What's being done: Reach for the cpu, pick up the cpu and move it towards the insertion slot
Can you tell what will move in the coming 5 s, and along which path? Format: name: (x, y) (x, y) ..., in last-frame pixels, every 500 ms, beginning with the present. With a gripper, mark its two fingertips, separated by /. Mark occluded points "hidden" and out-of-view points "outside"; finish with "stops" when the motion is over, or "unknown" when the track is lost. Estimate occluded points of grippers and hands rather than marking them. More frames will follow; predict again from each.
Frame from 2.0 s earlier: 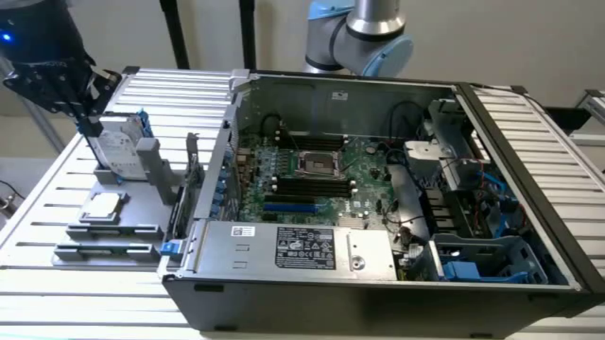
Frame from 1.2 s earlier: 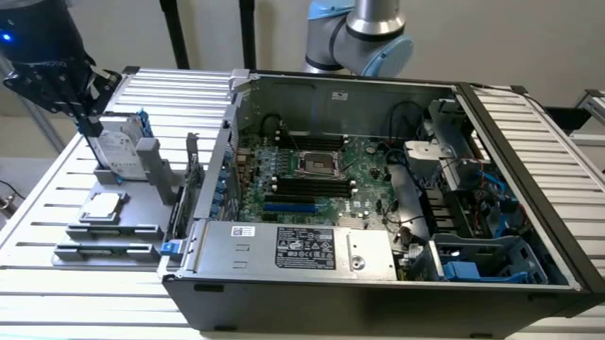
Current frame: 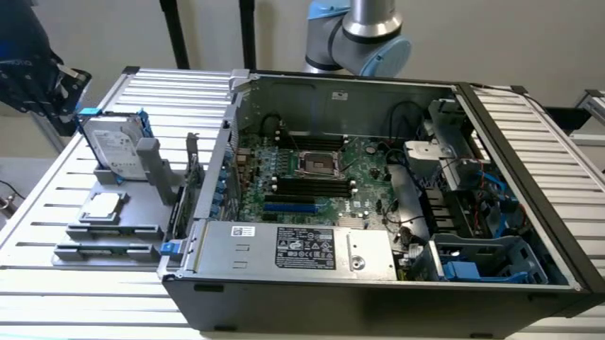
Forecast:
gripper: (70, 133)/(70, 133) (67, 133)/(66, 133) (72, 133)/(61, 133) (79, 133)/(53, 133) (84, 135)/(47, 135) (83, 140)/(47, 139) (86, 145)/(50, 144) (88, 149)/(53, 149) (91, 154)/(56, 153) (93, 158)/(59, 157) (96, 162)/(62, 162)

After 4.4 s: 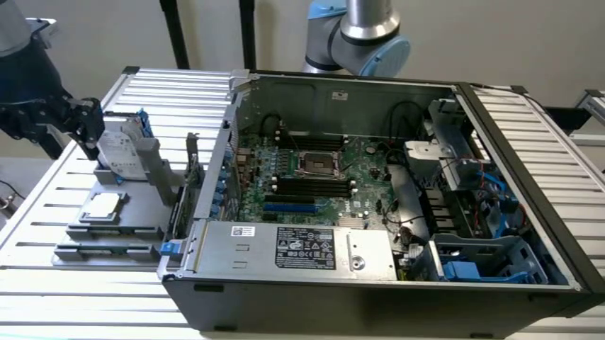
gripper: (93, 157)/(59, 156) (95, 161)/(62, 161) (98, 165)/(65, 165) (100, 169)/(67, 169) (102, 175)/(69, 174) (102, 182)/(70, 182) (103, 189)/(71, 188) (105, 192)/(74, 192) (109, 196)/(77, 196) (111, 199)/(80, 199) (114, 202)/(83, 203)

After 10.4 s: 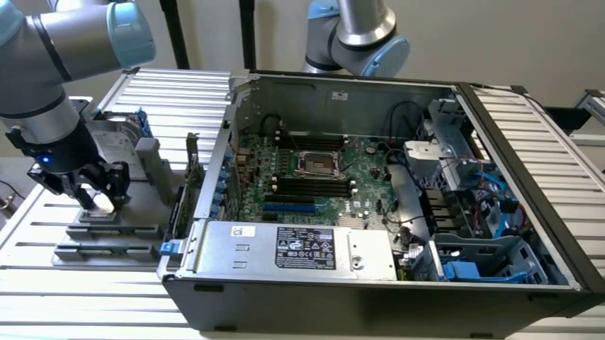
silver square CPU: (103, 205) (103, 205) (100, 200) (95, 192) (93, 182) (90, 173) (87, 163) (91, 152) (100, 142) (110, 132) (121, 122)
gripper: (118, 206)/(89, 207) (117, 207)/(91, 207) (115, 204)/(88, 204) (110, 195)/(82, 195) (106, 187)/(77, 187) (103, 178)/(73, 178) (104, 168)/(73, 168) (109, 158)/(77, 158) (118, 147)/(85, 147) (128, 135)/(94, 135) (141, 125)/(106, 125)

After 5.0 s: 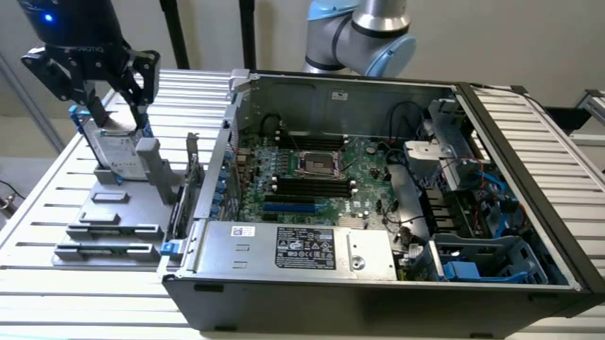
silver square CPU: (121, 122) (138, 121) (155, 120) (172, 119) (190, 118) (207, 118) (225, 119) (242, 119) (259, 120) (275, 119) (289, 116)
gripper: (141, 125)/(106, 125) (157, 123)/(122, 122) (174, 122)/(139, 121) (191, 122)/(157, 121) (208, 122)/(174, 121) (225, 122)/(191, 121) (242, 122)/(208, 122) (258, 123)/(225, 122) (275, 123)/(242, 123) (292, 123)/(259, 122) (305, 120)/(273, 119)

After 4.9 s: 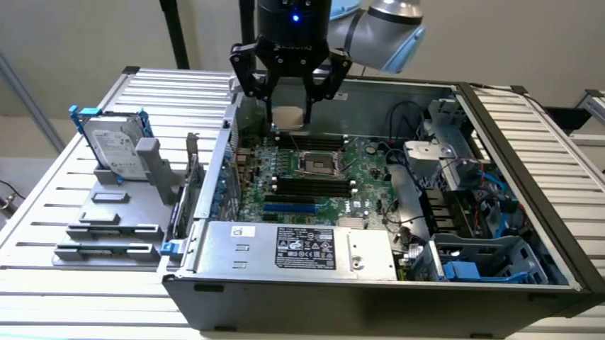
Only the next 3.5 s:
silver square CPU: (287, 117) (296, 112) (303, 108) (307, 107) (312, 106) (316, 106) (320, 106) (323, 106)
gripper: (303, 121)/(271, 120) (312, 115)/(280, 115) (317, 111)/(287, 110) (321, 109)/(292, 109) (325, 110)/(297, 109) (328, 110)/(301, 109) (332, 110)/(306, 109) (337, 109)/(311, 108)

